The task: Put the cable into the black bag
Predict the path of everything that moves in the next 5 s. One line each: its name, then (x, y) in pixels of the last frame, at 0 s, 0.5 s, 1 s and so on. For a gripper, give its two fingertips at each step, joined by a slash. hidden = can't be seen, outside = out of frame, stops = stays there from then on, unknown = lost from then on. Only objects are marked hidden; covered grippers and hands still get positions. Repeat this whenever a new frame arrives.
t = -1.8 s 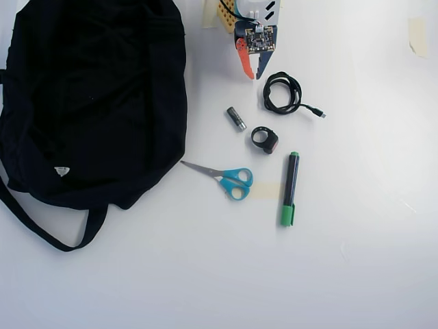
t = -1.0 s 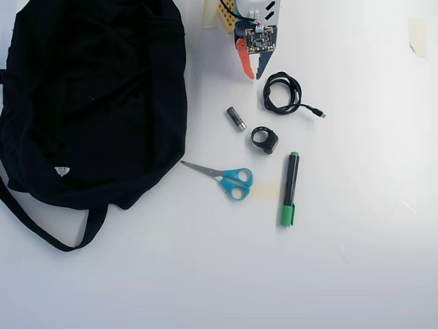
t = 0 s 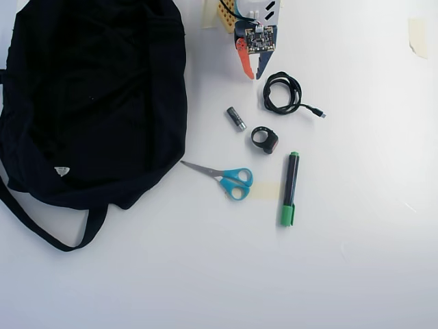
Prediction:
gripper: (258, 82)/(258, 82) (258, 82)/(258, 82) (258, 85)/(258, 85) (264, 99)/(264, 99) (277, 107)/(276, 107) (282, 120)/(282, 120) (281, 142)/(281, 142) (283, 163)/(283, 163) (286, 171)/(286, 171) (278, 171)/(278, 171) (274, 172)/(274, 172)

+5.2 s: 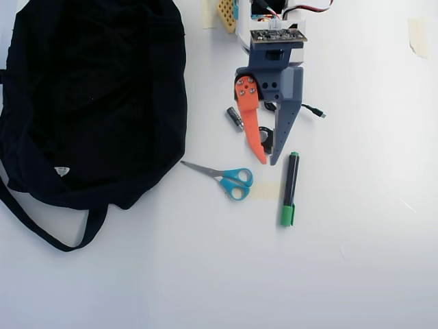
gripper: (273, 167)/(273, 167) (272, 149)/(272, 149) (274, 125)/(274, 125) (270, 103)/(270, 103) (274, 101)/(274, 101) (285, 97)/(285, 97) (287, 91)/(287, 91) (284, 77)/(284, 77) (286, 70)/(286, 70) (291, 66)/(291, 66) (297, 63)/(297, 63)

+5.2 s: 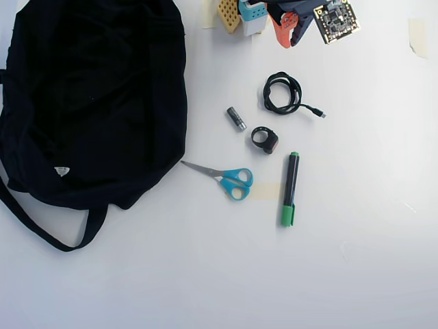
gripper: (298, 63)/(298, 63) (297, 77)/(297, 77) (296, 85)/(293, 90) (296, 97)/(292, 103) (296, 98)/(288, 111) (295, 105)/(282, 124) (296, 106)/(277, 129) (296, 110)/(277, 132) (297, 114)/(278, 136) (293, 110)/(274, 131) (290, 109)/(272, 130)

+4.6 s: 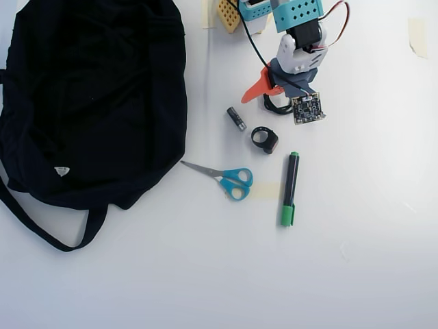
coiled black cable: (286, 95) (286, 95) (286, 95) (286, 95) (286, 95) (287, 95) (291, 94) (297, 92) (302, 91) (304, 92) (309, 89)
gripper: (292, 109)/(274, 130) (290, 110)/(272, 131) (288, 108)/(270, 128) (287, 105)/(269, 126) (287, 105)/(269, 125) (287, 105)/(277, 117) (287, 105)/(282, 111) (286, 104)/(285, 105) (287, 104)/(286, 105) (291, 108)/(291, 109) (297, 106)/(297, 107)

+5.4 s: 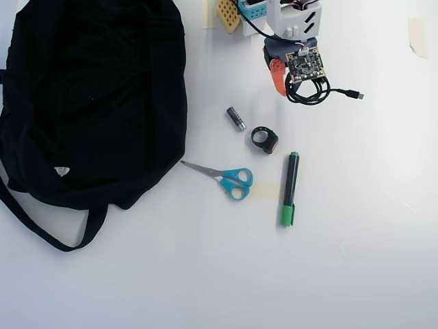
coiled black cable: (313, 87) (308, 98) (257, 104) (180, 94) (99, 51) (86, 58) (97, 66) (105, 70) (108, 73) stops
gripper: (298, 106)/(297, 106) (287, 116)/(287, 116) (233, 117)/(232, 117) (156, 95)/(155, 94) (82, 45)/(81, 44) (71, 55)/(71, 54) (82, 61)/(75, 54) (91, 78)/(73, 63) (149, 65)/(149, 65) (253, 87)/(253, 87) (255, 89)/(254, 89)

